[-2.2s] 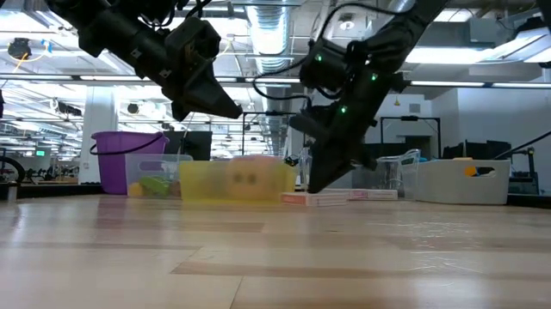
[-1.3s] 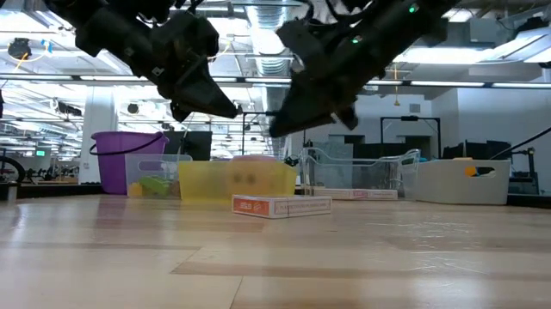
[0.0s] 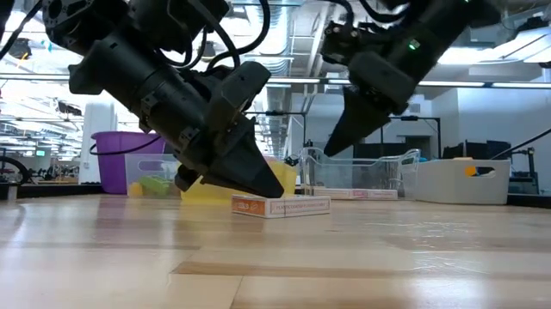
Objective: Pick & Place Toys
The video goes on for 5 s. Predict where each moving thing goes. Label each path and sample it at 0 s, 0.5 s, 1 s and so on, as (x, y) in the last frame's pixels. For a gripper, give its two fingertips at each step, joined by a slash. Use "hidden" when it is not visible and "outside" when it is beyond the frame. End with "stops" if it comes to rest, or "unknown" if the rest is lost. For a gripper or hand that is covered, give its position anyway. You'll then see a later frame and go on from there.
playing card box: (281, 206) (281, 206) (276, 206) (274, 206) (268, 206) (263, 206) (267, 207) (264, 206) stops
robot's left gripper: (269, 205)/(269, 205) (266, 212)/(266, 212) (265, 198)/(265, 198) (265, 193)/(265, 193) (261, 196)/(261, 196) (235, 214)/(235, 214) (231, 198)/(231, 198) (230, 200)/(230, 200) (227, 202)/(227, 202) stops
robot's right gripper: (327, 154)/(327, 154) (321, 164)/(321, 164) (317, 166)/(317, 166) (313, 165)/(313, 165) (294, 209)/(294, 209) (311, 214)/(311, 214) (301, 212)/(301, 212) (296, 211)/(296, 211) stops

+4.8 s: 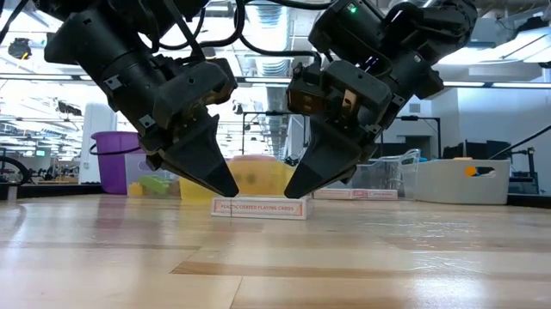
playing card box: (262, 207) (261, 207) (260, 207) (260, 207) (260, 207) (266, 207) (276, 208) (282, 209) stops
robot's left gripper: (226, 202)/(226, 202) (225, 204)/(225, 204) (226, 204)/(226, 204) (224, 206)/(224, 206) (223, 206)/(223, 206) (224, 205)/(224, 205) (222, 156)/(222, 156) (209, 113)/(209, 112) (209, 116)/(210, 109) (208, 111)/(212, 98) (204, 113)/(206, 92)
robot's right gripper: (298, 210)/(298, 210) (296, 210)/(296, 210) (294, 209)/(294, 209) (295, 209)/(295, 209) (296, 210)/(296, 210) (297, 209)/(297, 209) (318, 182)/(318, 182) (384, 180)/(384, 181) (390, 140)/(381, 148) (381, 96)/(380, 112) (376, 121)/(367, 140)

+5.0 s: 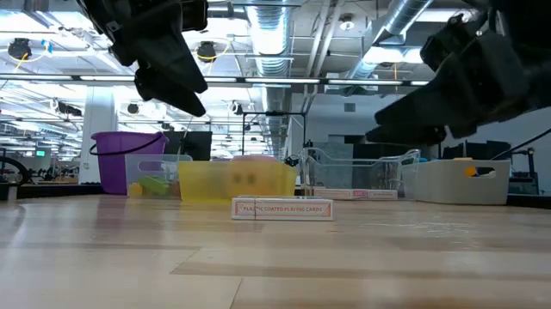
playing card box: (282, 209) (282, 209) (282, 209) (282, 200) (281, 186) (311, 186) (341, 186) (365, 185) stops
robot's left gripper: (204, 113)/(206, 92) (202, 115)/(204, 92) (200, 117)/(201, 95) (199, 118)/(200, 96) (203, 108)/(202, 87) (204, 32)/(209, 13) (201, 31)/(207, 13) (200, 34)/(206, 17) (194, 49)/(197, 26) outside (144, 49)/(129, 19)
robot's right gripper: (376, 121)/(367, 140) (320, 157)/(316, 165) (303, 207)/(303, 206) (296, 230)/(299, 221) (292, 192)/(302, 196) (342, 95)/(362, 103) (357, 110)/(382, 113) (344, 104)/(369, 111) (345, 62)/(353, 84) outside/(424, 27) outside/(445, 36)

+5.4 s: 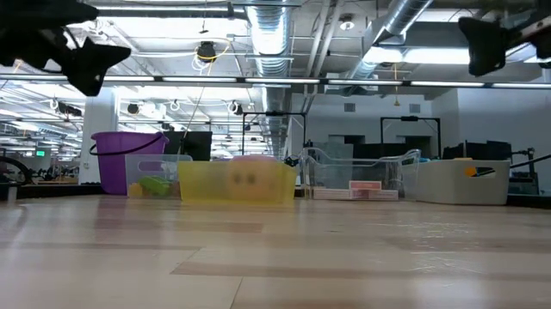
robot's left gripper: (131, 50)/(101, 14) (112, 46)/(69, 4) (123, 58)/(93, 25) (129, 61)/(102, 31) (129, 62)/(103, 32) (129, 62)/(103, 31) (130, 55)/(104, 23) stops
robot's right gripper: outside/(461, 19) outside/(446, 48) (475, 30)/(421, 71) (461, 49)/(417, 89) (456, 67)/(418, 104) (445, 78)/(413, 110) stops

